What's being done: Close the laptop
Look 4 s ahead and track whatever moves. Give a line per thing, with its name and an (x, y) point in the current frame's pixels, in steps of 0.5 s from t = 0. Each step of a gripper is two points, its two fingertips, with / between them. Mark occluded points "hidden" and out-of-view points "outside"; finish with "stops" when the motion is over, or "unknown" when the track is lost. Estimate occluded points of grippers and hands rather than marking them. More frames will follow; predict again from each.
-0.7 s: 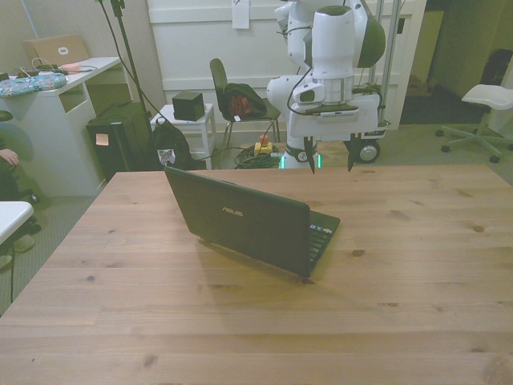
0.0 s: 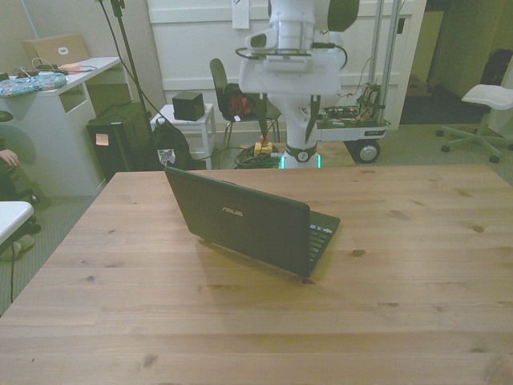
black ASUS laptop: (255, 222) (255, 222) (255, 222) (255, 222) (255, 222) (255, 222) (255, 222) (256, 220) (261, 212)
robot gripper: (265, 140)/(305, 142) (222, 158)/(262, 161) (178, 175)/(218, 181) (159, 195)/(199, 202) (175, 214)/(211, 220) (184, 216)/(204, 219) (195, 214)/(202, 215) (221, 204)/(226, 205) (255, 187)/(260, 188)

